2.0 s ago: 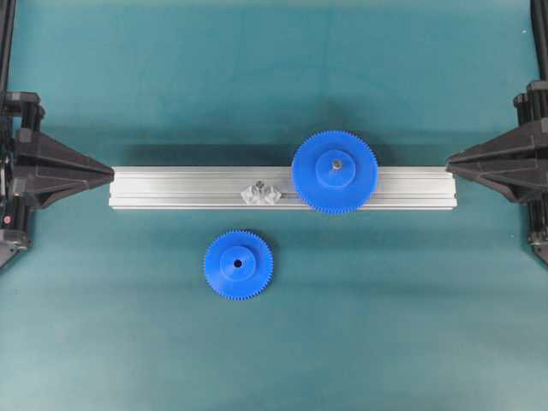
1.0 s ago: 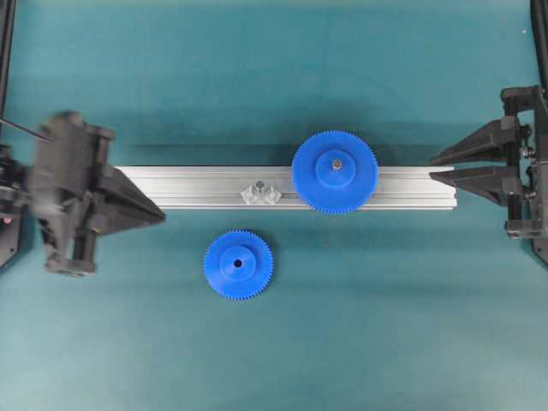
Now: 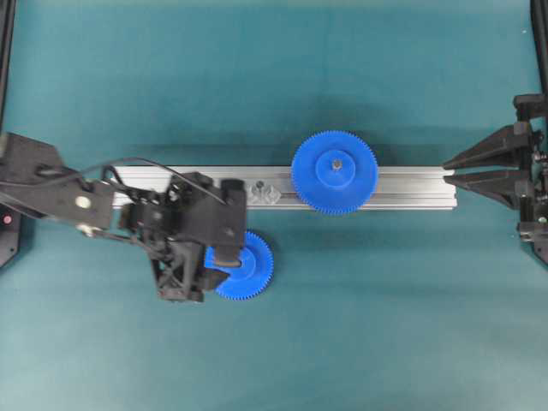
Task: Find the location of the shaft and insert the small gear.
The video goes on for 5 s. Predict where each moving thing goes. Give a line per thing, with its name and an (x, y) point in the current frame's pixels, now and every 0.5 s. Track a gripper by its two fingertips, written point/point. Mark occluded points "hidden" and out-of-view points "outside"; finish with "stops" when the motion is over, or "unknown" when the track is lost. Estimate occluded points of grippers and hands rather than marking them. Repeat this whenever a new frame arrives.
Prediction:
small blue gear: (238, 265) (238, 265) (238, 265) (238, 265) (241, 263) (256, 218) (265, 200) (270, 194) (271, 193) (268, 190) (263, 186)
robot's left gripper: (240, 227)/(233, 284) (260, 239)/(252, 295) (255, 241)/(246, 296) (254, 242)/(246, 294) (255, 249)/(249, 289) (267, 188)/(261, 233) (275, 171)/(268, 213) (275, 160)/(270, 202) (258, 162)/(252, 202) (247, 158)/(241, 198) (240, 158)/(235, 198)
robot's right gripper: (445, 181)/(445, 160) (448, 183)/(448, 161) (448, 184)/(448, 163) (449, 183)/(449, 162) (449, 184)/(449, 163) (455, 178)/(455, 158) (457, 178)/(458, 158) stops

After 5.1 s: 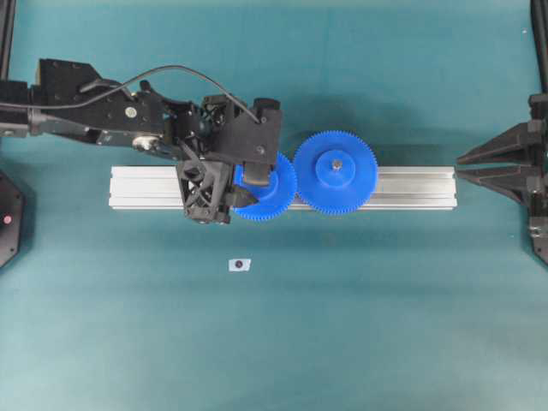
robot's left gripper: (239, 157)/(233, 197) (249, 153)/(245, 193) (252, 151)/(247, 191) (250, 146)/(244, 198) (256, 140)/(250, 194) (222, 155)/(221, 212) (205, 149)/(204, 209) (207, 157)/(207, 217) (201, 154)/(202, 214) (199, 156)/(200, 216) (197, 157)/(198, 217)

